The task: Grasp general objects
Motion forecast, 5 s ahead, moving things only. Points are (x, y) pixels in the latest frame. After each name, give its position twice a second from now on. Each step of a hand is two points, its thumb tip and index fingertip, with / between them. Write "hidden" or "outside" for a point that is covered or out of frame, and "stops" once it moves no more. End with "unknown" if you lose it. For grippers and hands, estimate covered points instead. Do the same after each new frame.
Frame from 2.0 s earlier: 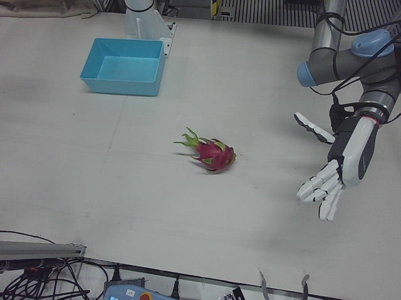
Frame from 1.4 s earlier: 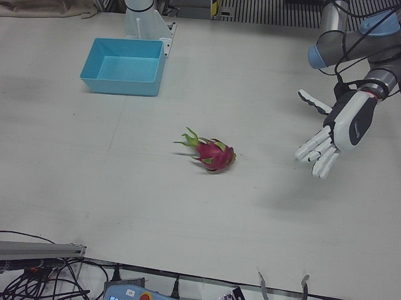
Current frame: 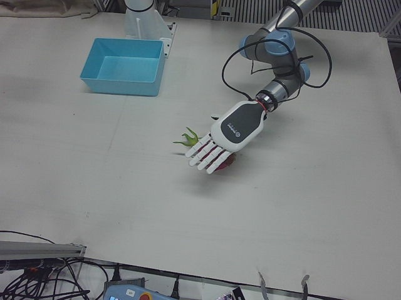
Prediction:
pink dragon fruit: (212, 153) (212, 153) (212, 153) (211, 154) (208, 157) (207, 156) (207, 153) (206, 150) (204, 150) stops
white five-fingered robot hand: (212, 118)/(187, 156) (218, 128)/(190, 159) (224, 138)/(194, 162) (228, 146)/(198, 165) (229, 150)/(204, 170) (226, 150)/(201, 170) (222, 148)/(195, 169) (218, 145)/(189, 168) (216, 144)/(185, 164) (213, 144)/(184, 165) (210, 145)/(184, 169)

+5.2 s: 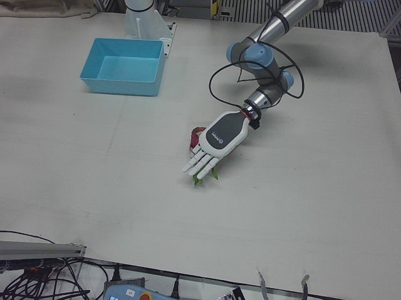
pink dragon fruit: (203, 150) (201, 149) (199, 148) (184, 125) (168, 101) (155, 76) (152, 51) (134, 33) (119, 27) (119, 42) (118, 56)
white five-fingered robot hand: (209, 145)/(184, 171) (207, 146)/(181, 169) (204, 147)/(179, 168) (186, 128)/(161, 149) (168, 107)/(140, 128) (153, 86)/(124, 106) (148, 63)/(120, 77) (129, 46)/(103, 55) (115, 33)/(87, 43) (115, 24)/(78, 44) (114, 16)/(70, 45)

